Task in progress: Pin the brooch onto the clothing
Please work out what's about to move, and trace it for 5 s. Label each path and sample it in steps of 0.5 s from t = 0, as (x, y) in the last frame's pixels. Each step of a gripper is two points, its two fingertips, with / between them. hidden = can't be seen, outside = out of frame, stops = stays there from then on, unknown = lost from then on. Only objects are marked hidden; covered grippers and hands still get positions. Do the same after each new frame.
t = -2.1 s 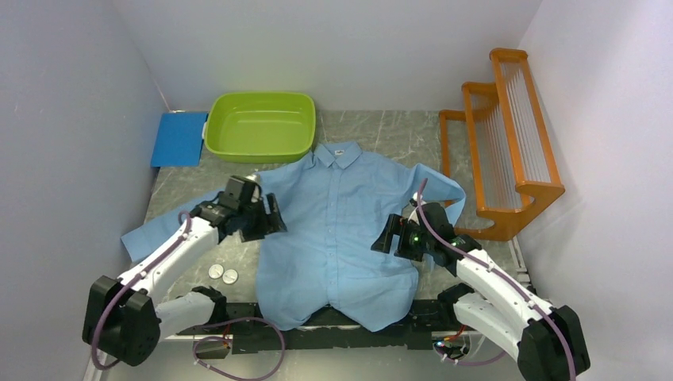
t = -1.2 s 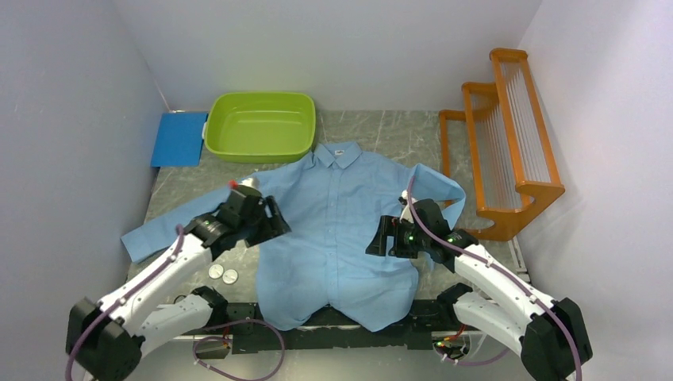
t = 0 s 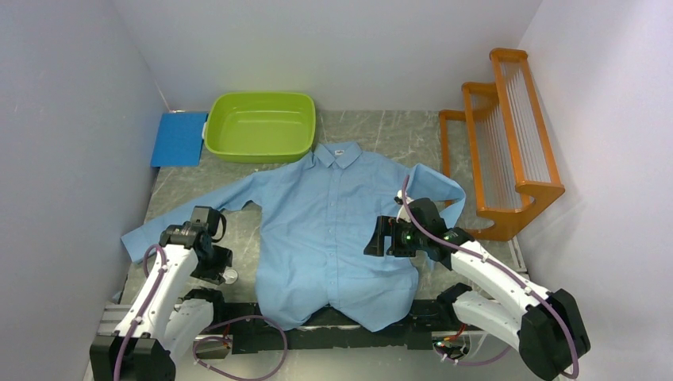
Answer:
round brooch badge: (229, 277) (229, 277) (229, 277) (230, 275) (240, 259) (270, 242) (303, 239) (333, 245) (344, 240) (348, 232) (354, 225)
robot's left gripper: (223, 280)/(228, 267) (225, 281)/(229, 271) (226, 281)/(230, 273) (228, 277)/(229, 276) (237, 262)/(237, 262) (259, 237)/(259, 237) (322, 237)/(322, 237) (339, 245)/(339, 245) (341, 240)/(341, 240) (315, 235)/(341, 237) (304, 238)/(323, 234)
robot's right gripper: (365, 251)/(386, 252) (365, 250)/(387, 251) (366, 247)/(388, 248) (368, 245)/(391, 245) (369, 244)/(392, 243) (366, 243)/(388, 242) (350, 238)/(363, 238) (344, 241)/(351, 242) (343, 244)/(343, 244) (349, 236)/(350, 236) (356, 229)/(357, 229)

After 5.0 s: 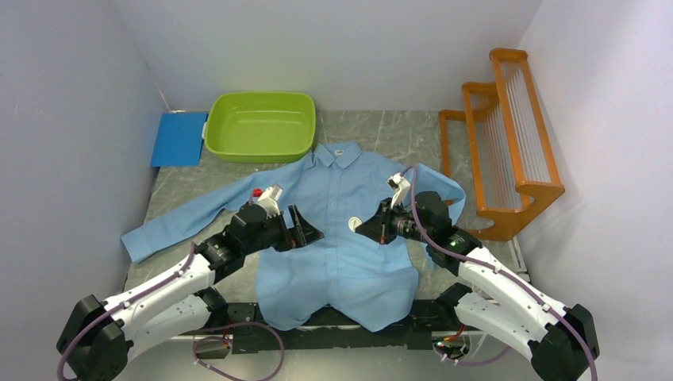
round brooch badge: (354, 224) (344, 229) (338, 231) (337, 233) (335, 234) (335, 237) (335, 239) (334, 240) (334, 242) (332, 239) (329, 240)
robot's left gripper: (303, 238)/(322, 234) (325, 236)/(333, 237) (333, 235)/(335, 237) (334, 237)/(334, 237) (333, 239)/(333, 239) (333, 242)/(333, 242) (330, 247)/(330, 247) (331, 245)/(331, 245) (330, 247)/(330, 247) (328, 248)/(328, 248) (321, 207)/(321, 207)
robot's right gripper: (357, 229)/(357, 229) (345, 234)/(345, 234) (341, 236)/(341, 236) (340, 242)/(341, 235) (336, 241)/(341, 227) (337, 238)/(338, 235) (337, 244)/(348, 226) (334, 241)/(342, 231) (335, 242)/(342, 233) (333, 241)/(346, 223) (341, 229)/(357, 211)

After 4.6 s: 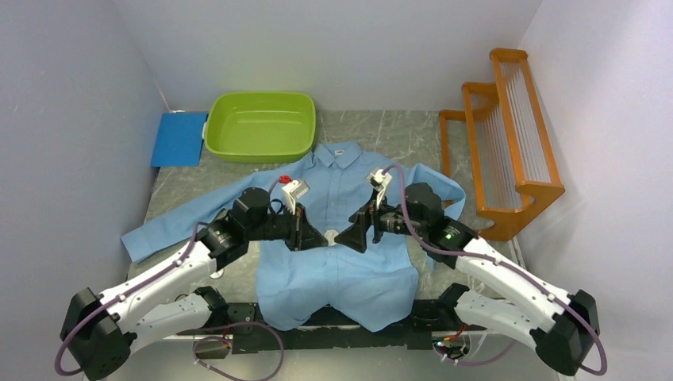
round brooch badge: (331, 238) (328, 240) (325, 243) (323, 237) (323, 236) (344, 223) (362, 210) stops
robot's left gripper: (327, 241)/(327, 241) (319, 207)/(319, 207) (316, 235)/(316, 235) (318, 233)/(318, 233) (317, 231)/(317, 231) (319, 214)/(317, 243) (326, 206)/(348, 226) (342, 214)/(350, 217) (352, 211)/(356, 213) (357, 212)/(358, 213) (359, 209)/(359, 209)
robot's right gripper: (335, 238)/(348, 219) (341, 229)/(357, 213) (330, 231)/(343, 222) (322, 231)/(329, 228) (325, 231)/(325, 231) (347, 214)/(347, 214) (369, 209)/(369, 208) stops

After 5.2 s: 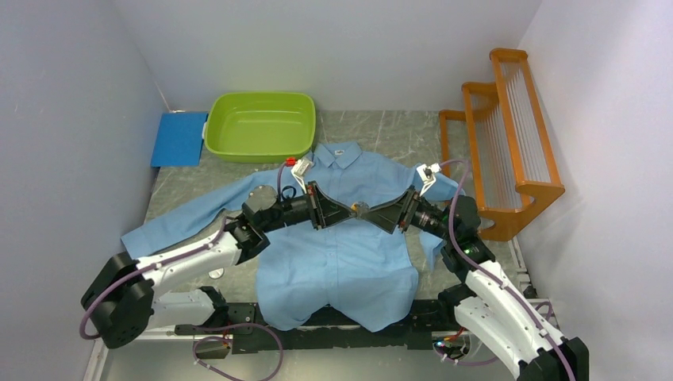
round brooch badge: (360, 211) (352, 224) (344, 238) (342, 241) (342, 242) (342, 242) (342, 234) (350, 221) (352, 206) (345, 194) (337, 183)
robot's left gripper: (355, 212)/(355, 212) (342, 224)/(342, 224) (338, 240)/(338, 240) (338, 241)/(338, 241) (338, 241)/(338, 241) (338, 240)/(338, 240) (331, 228)/(342, 244) (313, 195)/(334, 210) (293, 161)/(319, 166) (286, 165)/(311, 168) (289, 168)/(314, 171)
robot's right gripper: (363, 212)/(370, 208) (361, 221)/(368, 210) (353, 241)/(353, 233) (347, 239)/(347, 236) (346, 242)/(346, 234) (344, 243)/(345, 237) (344, 238)/(344, 237) (354, 219)/(355, 219) (359, 216)/(359, 216) (349, 207)/(350, 207) (339, 182)/(340, 182)

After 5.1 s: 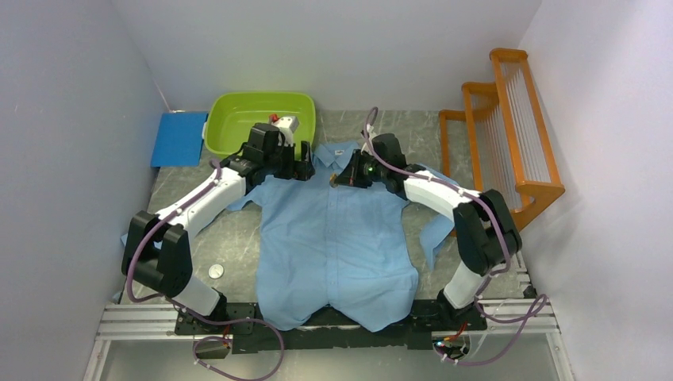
round brooch badge: (334, 180) (338, 188) (340, 187) (345, 192) hidden hidden hidden hidden hidden hidden hidden
light blue shirt: (326, 232) (326, 232) (326, 232) (326, 232) (327, 232) (327, 232) (330, 231) (336, 231) (339, 232) stops
robot's left gripper: (289, 168)/(314, 171) (287, 164)/(312, 168) (288, 165)/(313, 169) (288, 165)/(313, 169) (288, 165)/(313, 169) (289, 165)/(314, 169) (291, 169)/(315, 173) (292, 171)/(316, 175) (316, 171)/(330, 170) (356, 168)/(367, 167) (363, 177)/(375, 174)
robot's right gripper: (336, 181)/(337, 181) (341, 188)/(341, 188) (342, 188)/(342, 189) (346, 193)/(346, 194) (356, 192)/(357, 192) (361, 187)/(361, 188) (366, 181)/(366, 181) (378, 172)/(379, 172) (379, 174)/(380, 174) (381, 182)/(382, 182) (381, 183)/(381, 183)

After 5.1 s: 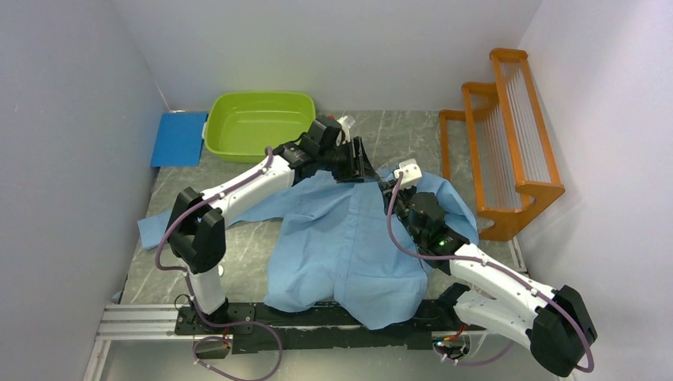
round brooch badge: hidden hidden hidden (380, 182) (374, 183) (369, 182) (371, 184) (369, 187) (367, 191) stops
robot's left gripper: (364, 180)/(377, 176) (373, 178)/(385, 174) (382, 181)/(383, 181) (378, 179)/(378, 179) (373, 182)/(373, 182) (368, 180)/(368, 180) (371, 182)/(371, 182) (367, 185)/(367, 185) (366, 189)/(366, 189) stops
robot's right gripper: (381, 183)/(381, 183) (380, 183)/(381, 183) (380, 185)/(381, 185) (370, 189)/(388, 181) (367, 187)/(394, 177) (381, 191)/(392, 187) (381, 195)/(392, 193) (384, 194)/(401, 191) (376, 193)/(398, 184) (386, 188)/(395, 186) (373, 186)/(388, 177)

